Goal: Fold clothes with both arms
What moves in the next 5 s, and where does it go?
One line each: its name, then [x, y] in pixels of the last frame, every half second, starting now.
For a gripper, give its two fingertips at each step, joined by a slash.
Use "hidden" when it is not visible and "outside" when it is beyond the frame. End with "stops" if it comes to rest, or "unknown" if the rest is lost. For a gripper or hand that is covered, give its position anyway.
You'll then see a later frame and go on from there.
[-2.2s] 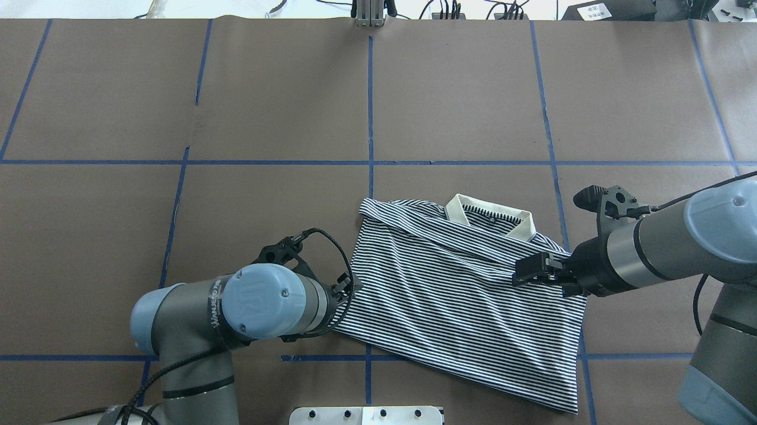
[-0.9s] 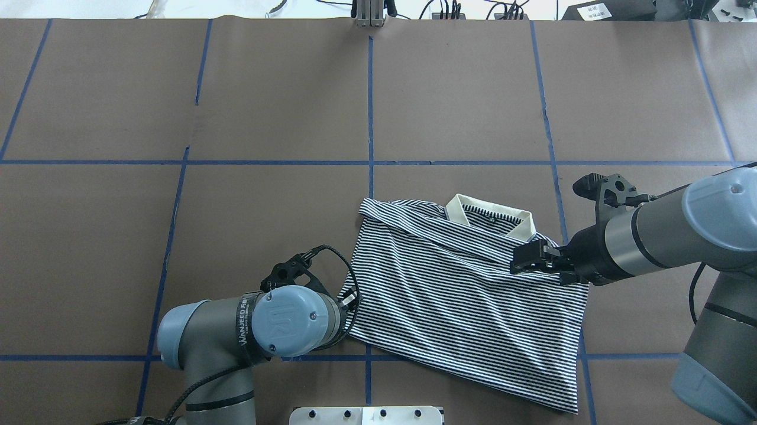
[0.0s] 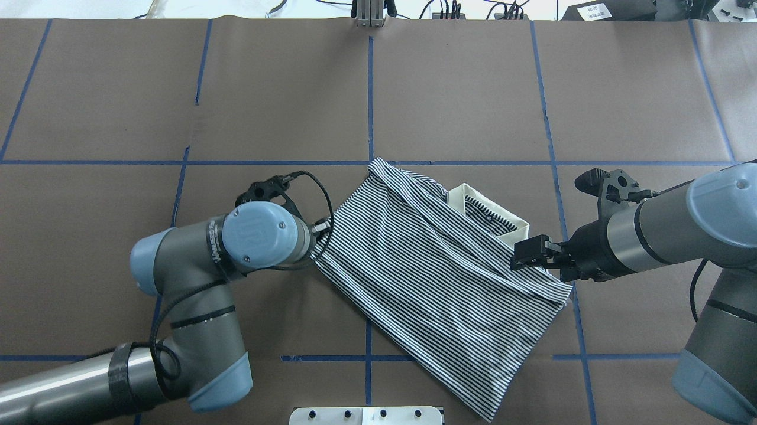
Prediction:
striped shirt with cream collar: [446, 282] [397, 248] [376, 217] [370, 208] stops
robot's left gripper: [309, 246]/[310, 245] [292, 163]/[293, 163] [315, 109]/[316, 109] [308, 100]/[322, 95] [286, 98]/[325, 89] [251, 113]/[292, 107] [241, 118]/[283, 112] stops
robot's right gripper: [512, 264]/[558, 275] [512, 262]/[558, 273] [504, 258]/[549, 269] [491, 251]/[536, 261] [475, 242]/[521, 246] [426, 252]/[474, 248] [404, 282]/[450, 275] [407, 295]/[451, 286] [411, 297]/[455, 288] [422, 299]/[466, 289] [442, 295]/[487, 285]

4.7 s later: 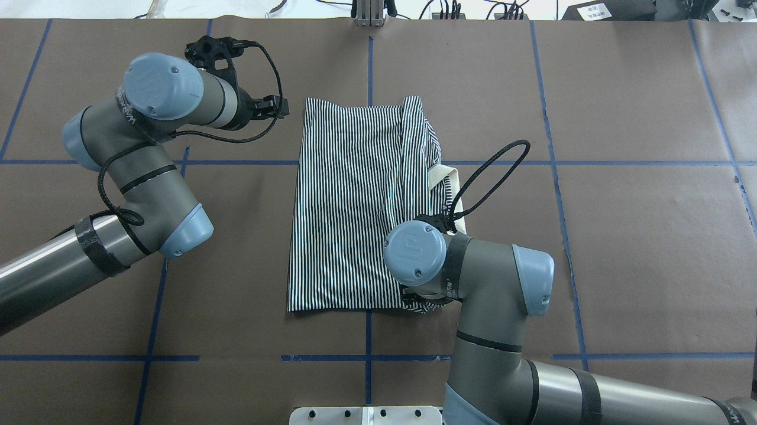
striped shirt with cream collar: [370, 208] [372, 208] [373, 209] [373, 209] [373, 209] [373, 209] [374, 209] [384, 210] [402, 212] stops
robot's right gripper: [428, 298]/[472, 288] [457, 292]/[501, 281] [467, 273]/[512, 262] [418, 232]/[462, 221] [415, 233]/[457, 222] [422, 242]/[464, 230] [431, 240]/[472, 228] [461, 233]/[503, 221] [484, 220]/[526, 206] [482, 193]/[523, 176] [436, 169]/[477, 152]

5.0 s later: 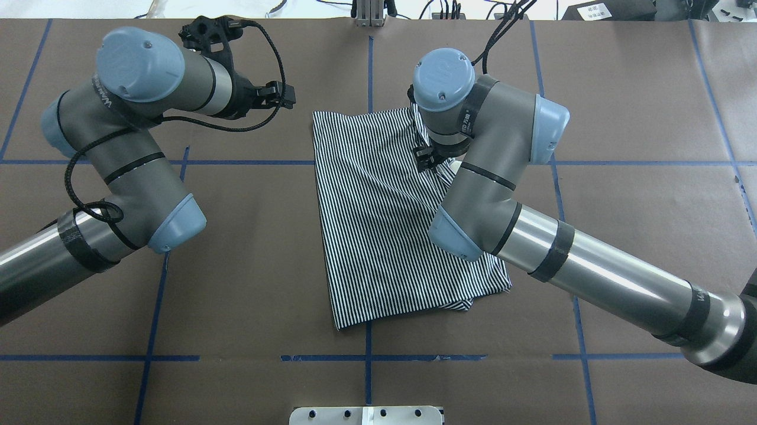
robot's right gripper: [437, 169]/[478, 152] [432, 178]/[470, 161] [432, 188]/[470, 171] [439, 183]/[476, 165] [453, 171]/[490, 152] [499, 143]/[536, 121] [470, 115]/[509, 95] [417, 124]/[454, 108] [421, 138]/[458, 122] [451, 127]/[487, 110] [494, 102]/[530, 82]

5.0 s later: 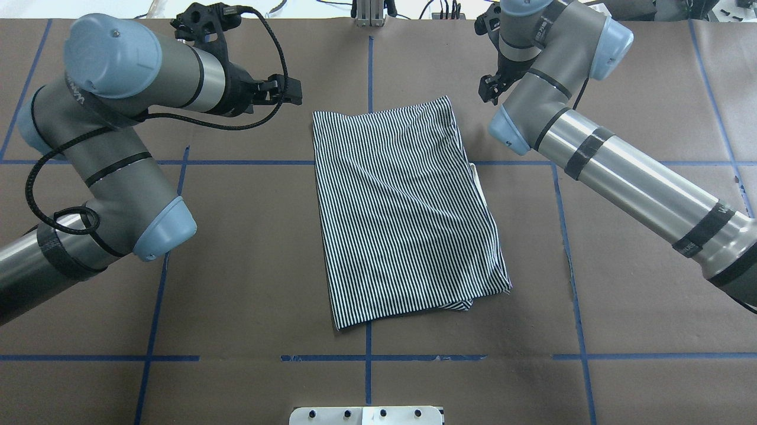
robot's left gripper: [253, 107]/[297, 99] [258, 159]/[299, 139] [300, 262]/[338, 235] [319, 309]/[354, 282] [326, 327]/[359, 301] [335, 329]/[360, 307] [351, 318]/[352, 317] [339, 314]/[341, 313] [323, 317]/[324, 316] stops
robot's right gripper: [494, 102]/[530, 83] [492, 107]/[530, 92] [517, 143]/[559, 133] [519, 149]/[561, 140] [518, 148]/[561, 140] [519, 148]/[561, 139] [520, 148]/[562, 140] [510, 151]/[555, 151] [466, 185]/[513, 199] [430, 232]/[473, 259] [416, 266]/[450, 299]

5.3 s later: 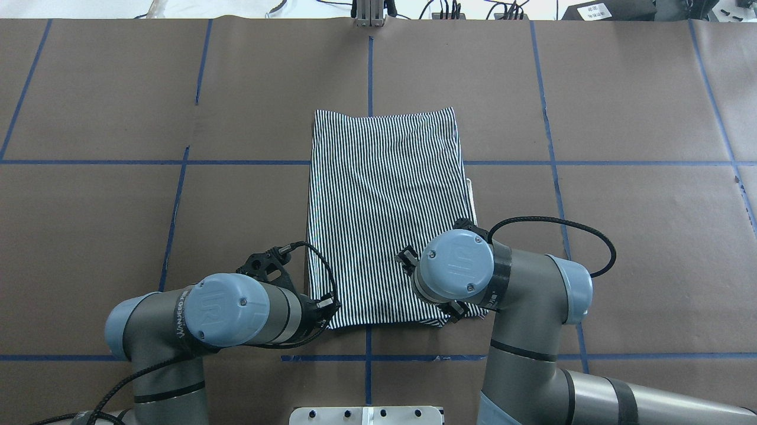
striped shirt with cream collar: [393, 220] [393, 220] [393, 220] [393, 220] [393, 221] [393, 221] [389, 228] [386, 236] [384, 228] [382, 220] [381, 211]
robot's left gripper: [322, 320]/[324, 319] [323, 319]/[325, 318] [324, 319]/[326, 318] [325, 319]/[326, 318] [325, 319]/[326, 319] [325, 319]/[327, 318] [327, 319]/[329, 318] [328, 330]/[329, 329] [308, 349]/[310, 348] [304, 307]/[306, 306] [310, 223]/[311, 222]
robot's right gripper: [410, 271]/[443, 305] [414, 273]/[445, 307] [420, 281]/[451, 315] [422, 286]/[448, 313] [426, 294]/[441, 309] [428, 296]/[434, 303] [427, 297]/[428, 299] [424, 306]/[426, 308] [415, 332]/[418, 334] [415, 277]/[417, 279] [409, 192]/[411, 194]

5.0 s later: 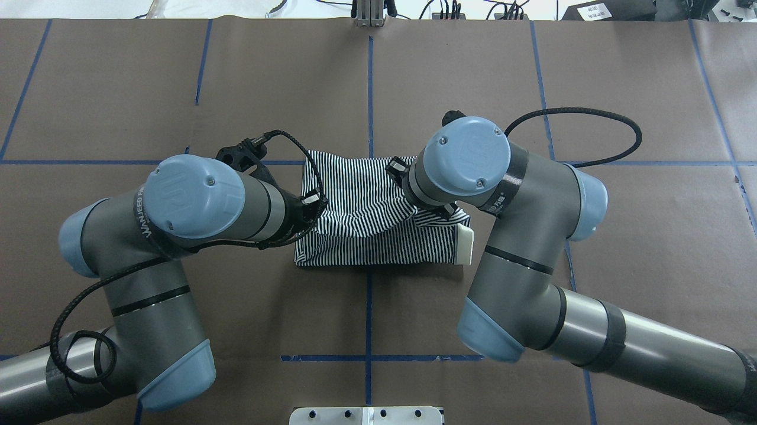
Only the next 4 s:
robot's left gripper: [310, 224]/[311, 223] [312, 206]/[313, 205] [276, 117]/[295, 103] [237, 95]/[273, 72] [190, 87]/[230, 69] [184, 88]/[224, 70] [185, 88]/[225, 70] [155, 84]/[197, 70] outside/[23, 59]
robot's right gripper: [409, 194]/[411, 196] [402, 165]/[404, 167] [402, 112]/[415, 124] [401, 89]/[436, 112] [394, 145]/[434, 156] [401, 168]/[441, 171] [436, 142]/[476, 138] [505, 109]/[548, 98] [634, 119]/[680, 109]

